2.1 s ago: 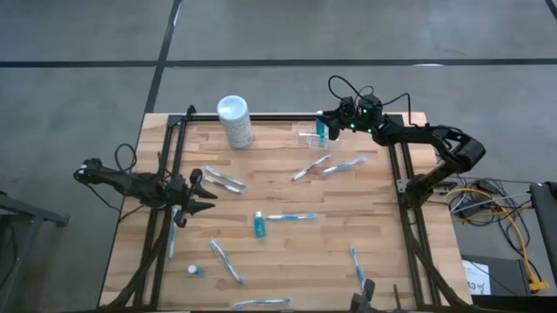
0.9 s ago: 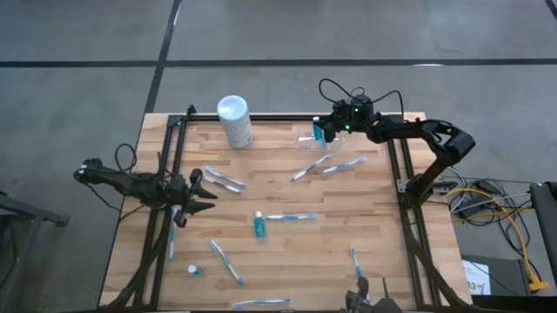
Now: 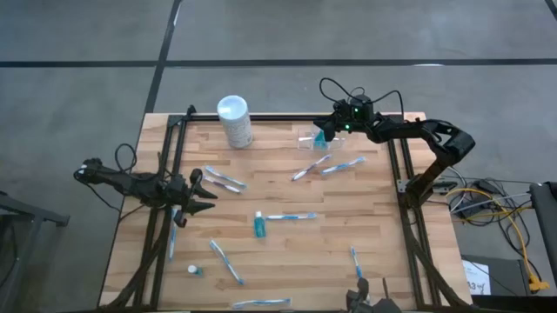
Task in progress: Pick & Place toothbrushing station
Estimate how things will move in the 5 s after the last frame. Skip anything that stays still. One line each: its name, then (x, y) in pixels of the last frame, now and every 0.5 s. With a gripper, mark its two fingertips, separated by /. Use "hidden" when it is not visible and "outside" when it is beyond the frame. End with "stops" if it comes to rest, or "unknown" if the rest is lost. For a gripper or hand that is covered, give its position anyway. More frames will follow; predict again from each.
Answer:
robot's right gripper: (313, 123)/(316, 119) (309, 125)/(310, 121) (304, 140)/(304, 136) (300, 154)/(301, 150) (301, 165)/(302, 161) (301, 169)/(304, 166) (299, 179)/(302, 176) (302, 183)/(306, 179) stops

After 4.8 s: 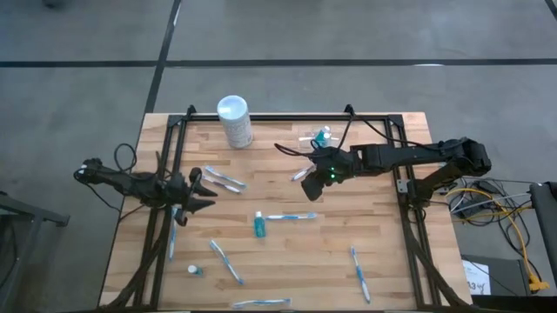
robot's left gripper: (219, 197)/(217, 204) (218, 192)/(216, 197) (219, 186)/(219, 191) (228, 188)/(232, 190) (244, 196)/(249, 196) (257, 199)/(262, 199) (254, 210)/(260, 209) (255, 211)/(261, 210) stops

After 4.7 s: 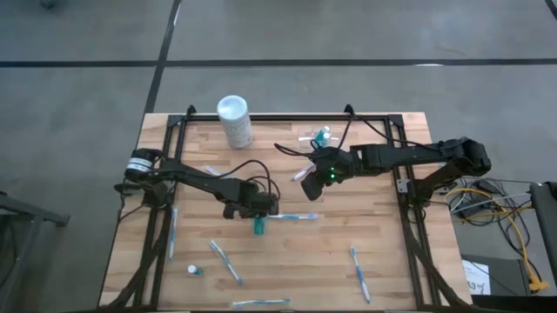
blue mouthwash bottle: (259, 222) (261, 218) (262, 214) stops
robot's left gripper: (256, 213)/(262, 213) (259, 211)/(265, 211) (262, 202)/(266, 202) (265, 200)/(266, 200) (267, 196)/(272, 197) (263, 196)/(274, 198) (261, 198)/(271, 200) (262, 194)/(272, 199) (262, 192)/(271, 199) (266, 194)/(274, 200) (266, 195)/(274, 201)

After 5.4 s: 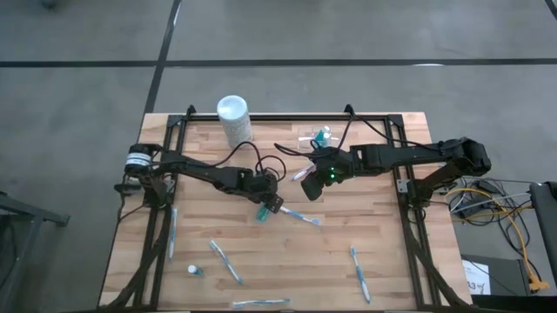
blue mouthwash bottle: (264, 210) (264, 210) (264, 210) (264, 210) (263, 210) (263, 210) (263, 210) (263, 209) (268, 198) hidden hidden
robot's left gripper: (268, 195)/(276, 200) (267, 195)/(275, 201) (267, 195)/(275, 201) (267, 196)/(274, 201) (267, 197)/(273, 201) (269, 198)/(273, 201) (269, 198)/(273, 201) (269, 197)/(273, 200) (276, 188)/(281, 191) (285, 159)/(289, 163) (294, 150)/(297, 155)

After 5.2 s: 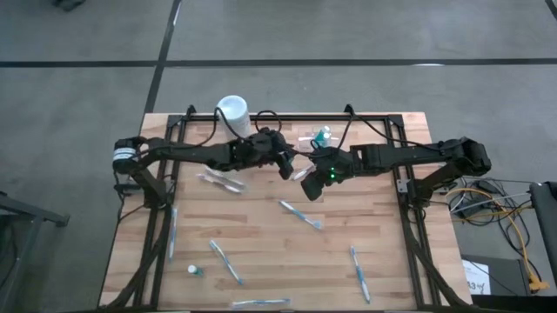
blue mouthwash bottle: hidden (288, 164) (286, 161) (289, 155) (307, 144) (325, 133) (326, 125) (323, 130) stops
robot's left gripper: (294, 147)/(298, 152) (297, 153)/(297, 159) (295, 150)/(295, 156) (297, 145)/(296, 151) (310, 139)/(310, 145) (335, 124)/(335, 129) (332, 114)/(332, 119) (329, 117)/(329, 123) (326, 122)/(326, 127) (326, 121)/(326, 127) (326, 117)/(326, 123)
robot's right gripper: (301, 183)/(306, 179) (301, 183)/(306, 179) (301, 182)/(305, 179) (293, 179)/(295, 174) (314, 181)/(315, 176) (332, 190)/(332, 184) (339, 190)/(339, 185) (339, 190)/(339, 185) (339, 190)/(339, 185) (339, 188)/(339, 184) (340, 164)/(341, 162)

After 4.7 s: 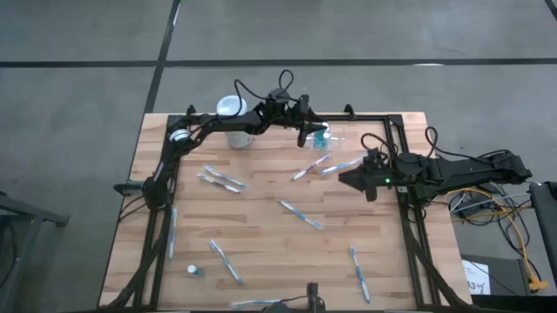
blue mouthwash bottle: (323, 139) (322, 138) (322, 138) (322, 138) (322, 138) (322, 138) (322, 138) (322, 138) (311, 136) (304, 137) (301, 138)
blue mouthwash bottle: (320, 133) (319, 131) (319, 130) (319, 130) (319, 130) (319, 130) (319, 130) (319, 130) (315, 128) (311, 123) (308, 121)
clear plastic toothbrush holder: (322, 141) (321, 140) (321, 140) (321, 140) (321, 140) (321, 140) (321, 140) (320, 140) (309, 141) (304, 143) (300, 144)
robot's left gripper: (326, 121)/(326, 126) (324, 116)/(325, 121) (323, 117)/(323, 122) (323, 117)/(323, 123) (323, 117)/(323, 123) (323, 117)/(323, 123) (323, 117)/(323, 123) (324, 117)/(324, 122) (323, 116)/(323, 122) (319, 111)/(319, 116) (318, 109)/(318, 114)
robot's right gripper: (338, 178)/(338, 175) (340, 162)/(341, 161) (347, 145)/(351, 145) (352, 142)/(357, 144) (352, 144)/(356, 146) (352, 140)/(356, 143) (342, 130)/(346, 133) (339, 134)/(343, 137) (324, 127)/(329, 130) (317, 134)/(322, 136) (313, 139)/(317, 141)

